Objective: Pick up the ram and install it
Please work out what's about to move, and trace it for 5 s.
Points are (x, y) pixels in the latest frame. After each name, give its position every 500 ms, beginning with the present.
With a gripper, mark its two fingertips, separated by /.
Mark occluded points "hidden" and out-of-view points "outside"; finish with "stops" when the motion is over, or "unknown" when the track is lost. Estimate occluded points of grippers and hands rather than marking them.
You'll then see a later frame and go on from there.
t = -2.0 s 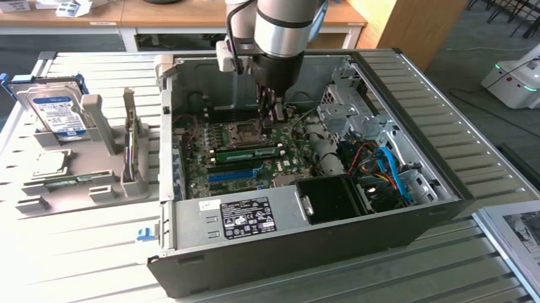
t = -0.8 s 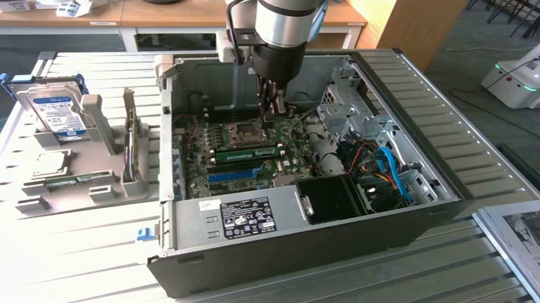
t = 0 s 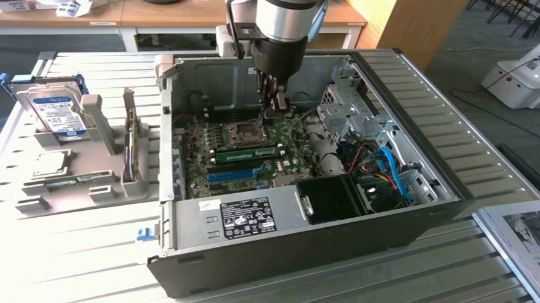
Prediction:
robot gripper: (267, 123)/(267, 120) (268, 121)/(268, 118) (268, 119)/(268, 116) (268, 117)/(268, 114) (269, 114)/(269, 112) (269, 111)/(269, 109) stops

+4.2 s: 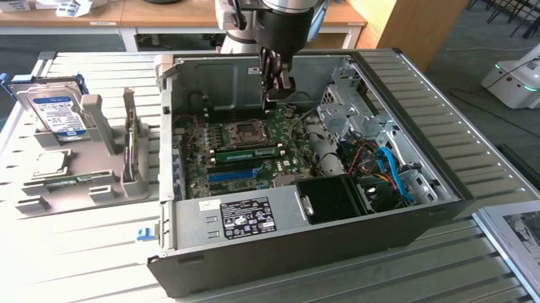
robot gripper: (270, 109)/(270, 106) (270, 108)/(270, 106) (270, 108)/(270, 106) (270, 108)/(270, 105) (271, 108)/(271, 105) (274, 108)/(274, 105) (277, 108)/(277, 105) (279, 107)/(279, 104) (282, 107)/(282, 104) stops

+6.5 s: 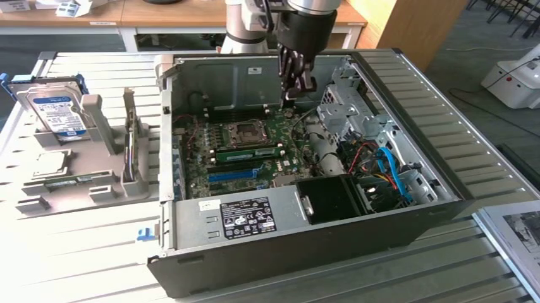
robot gripper: (288, 107)/(288, 104) (287, 108)/(287, 105) (287, 109)/(287, 106) (287, 110)/(287, 108) (287, 111)/(287, 109) (287, 112)/(287, 110) (286, 114)/(286, 111) (286, 115)/(286, 112) stops

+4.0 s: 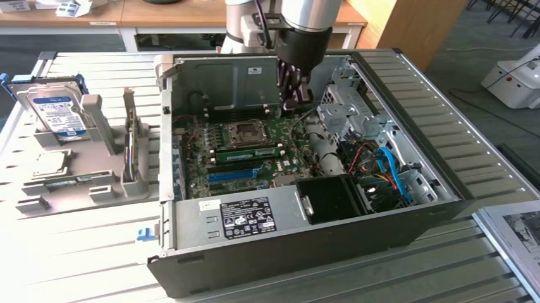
robot gripper: (286, 116)/(286, 114) (286, 117)/(286, 115) (286, 118)/(286, 116) (285, 119)/(285, 116) (285, 120)/(285, 118) (285, 121)/(285, 118) (284, 121)/(284, 119) (284, 123)/(284, 120) (284, 124)/(284, 122) stops

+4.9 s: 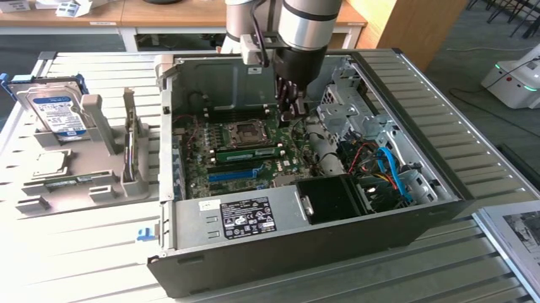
robot gripper: (284, 127)/(284, 125) (283, 128)/(283, 126) (283, 129)/(283, 127) (283, 131)/(283, 128) (283, 132)/(283, 130) (282, 133)/(282, 130) (282, 134)/(282, 132) (282, 135)/(282, 133) stops

